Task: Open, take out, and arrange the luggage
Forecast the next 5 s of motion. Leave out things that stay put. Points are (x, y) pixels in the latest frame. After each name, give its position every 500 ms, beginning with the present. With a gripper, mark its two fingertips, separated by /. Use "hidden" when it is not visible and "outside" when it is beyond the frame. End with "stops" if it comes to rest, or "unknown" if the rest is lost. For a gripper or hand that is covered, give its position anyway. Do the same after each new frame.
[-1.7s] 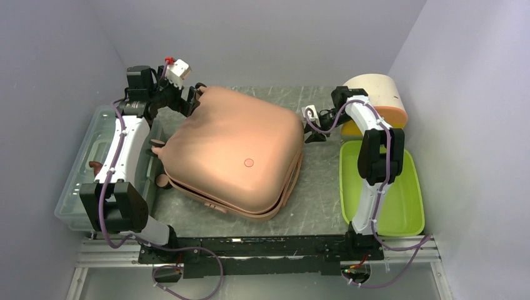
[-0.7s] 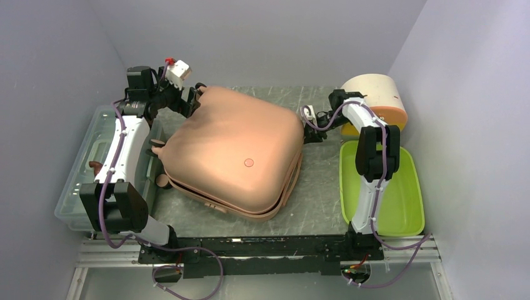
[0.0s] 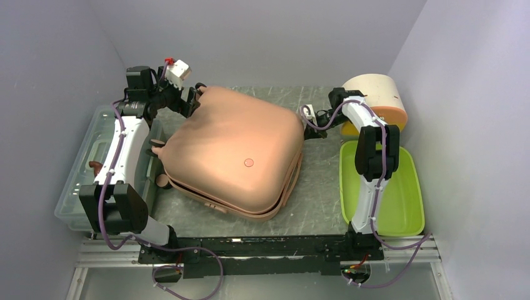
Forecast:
left gripper: (200, 104)/(189, 90) (200, 104)/(189, 90) (201, 104)/(191, 90) (204, 105)/(193, 90) (205, 106)/(194, 90) (203, 109)/(192, 92) (203, 146)/(191, 127) (204, 189)/(192, 167) (203, 206)/(191, 184) stops
right gripper: (301, 139)/(300, 130) (301, 133)/(299, 125) (300, 126)/(298, 120) (299, 123)/(296, 115) (290, 115)/(285, 107) (294, 116)/(291, 102) (302, 162)/(297, 132) (295, 195)/(287, 165) (287, 193)/(281, 177) (280, 186)/(276, 176) (283, 172)/(279, 164)

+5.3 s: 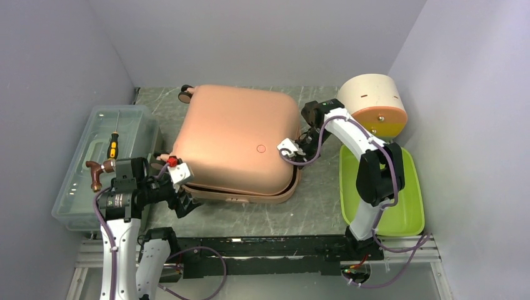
pink hard-shell suitcase: (236, 143) (239, 142) (240, 142) (240, 142) (240, 141) (240, 139) (240, 136) (240, 134) (241, 132) (241, 125) (240, 115)
left gripper: (202, 204)/(189, 183) (189, 178)/(175, 144) (182, 162)/(169, 123) (185, 163)/(177, 131) (186, 160)/(181, 133) (183, 142)/(175, 113) (183, 126)/(171, 98) (182, 116)/(167, 90) (181, 106)/(163, 82) (185, 127)/(165, 100) (194, 177)/(170, 141)
right gripper: (292, 163)/(289, 154) (304, 165)/(307, 138) (310, 164)/(319, 128) (308, 159)/(319, 126) (306, 155)/(317, 126) (305, 160)/(310, 128) (305, 158)/(309, 126) (302, 141)/(306, 117) (299, 124)/(303, 107) (296, 103)/(300, 90) (292, 78)/(298, 66)

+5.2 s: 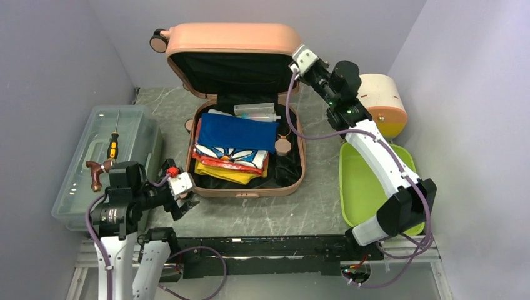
pink hard-shell suitcase: (240, 109) (241, 103) (241, 98) stops
left gripper: (199, 202)/(173, 162) (201, 206)/(179, 170) (202, 210)/(184, 177) (201, 209)/(184, 176) (200, 207)/(182, 176) (201, 207)/(183, 176) (201, 208)/(185, 178) (201, 198)/(185, 169) (216, 151)/(211, 126) (279, 156)/(279, 130) (289, 160)/(288, 137)
right gripper: (291, 66)/(297, 55) (286, 49)/(294, 37) (282, 35)/(292, 22) (280, 36)/(293, 22) (281, 64)/(294, 43) (296, 112)/(315, 76) (292, 150)/(297, 130) (290, 142)/(302, 120) (305, 127)/(315, 110) (309, 132)/(319, 115) (320, 124)/(334, 111)

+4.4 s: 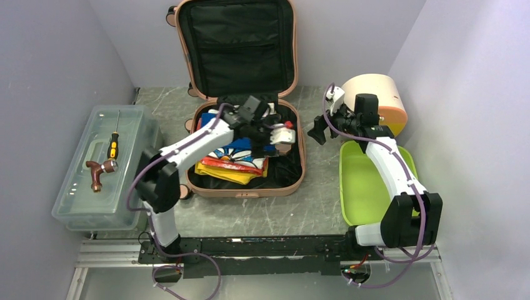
lime green plastic tub: (381, 189) (381, 189) (381, 189) (381, 189) (381, 189) (382, 187) (383, 181) (374, 173) (365, 165) (356, 157) (353, 153)
cream and orange round drawer box: (372, 107) (372, 107) (372, 107) (372, 107) (372, 107) (371, 106) (369, 101) (368, 98) (367, 96) (367, 94) (366, 91)
left gripper: (277, 156)/(278, 129) (289, 159)/(288, 137) (289, 159)/(289, 141) (289, 162)/(289, 143) (275, 152)/(269, 126) (252, 132)/(239, 103) (249, 136)/(238, 107) stops
right gripper: (307, 133)/(317, 116) (320, 124)/(334, 111) (320, 124)/(335, 110) (326, 129)/(338, 113) (334, 153)/(341, 142) (338, 182)/(345, 180) (344, 182)/(350, 177) (343, 185)/(347, 179) (342, 189)/(344, 181) stops

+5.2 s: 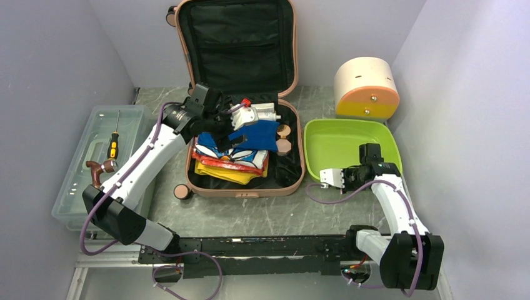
left gripper: (247, 138)/(236, 110) (247, 139)/(237, 111) (253, 141)/(242, 114) (260, 152)/(255, 122) (262, 154)/(257, 123) (259, 155)/(255, 124) (258, 174)/(258, 145) (257, 194)/(260, 168) (252, 192)/(255, 178) (249, 194)/(253, 180) (248, 194)/(251, 181)
right gripper: (340, 189)/(340, 178) (336, 193)/(334, 168) (334, 193)/(331, 157) (324, 192)/(324, 151) (303, 190)/(309, 155) (301, 183)/(310, 151) (305, 179)/(313, 156) (308, 175)/(315, 162) (311, 177)/(316, 166) stops

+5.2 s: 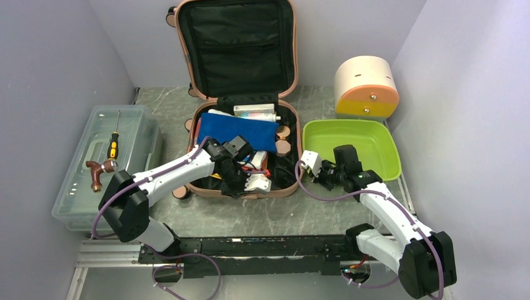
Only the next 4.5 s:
left gripper: (248, 194)/(251, 181) (249, 198)/(251, 176) (245, 191)/(249, 158) (252, 174)/(255, 136) (263, 164)/(262, 127) (264, 164)/(264, 128) (270, 165)/(270, 130) (283, 164)/(283, 136) (287, 160)/(287, 136) (287, 163)/(289, 145)
right gripper: (310, 178)/(316, 166) (306, 184)/(312, 163) (310, 191)/(316, 157) (320, 201)/(320, 169) (323, 203)/(321, 179) (324, 198)/(322, 178) (322, 192)/(320, 157) (317, 177)/(325, 140) (320, 153)/(337, 133) (328, 141)/(347, 126)

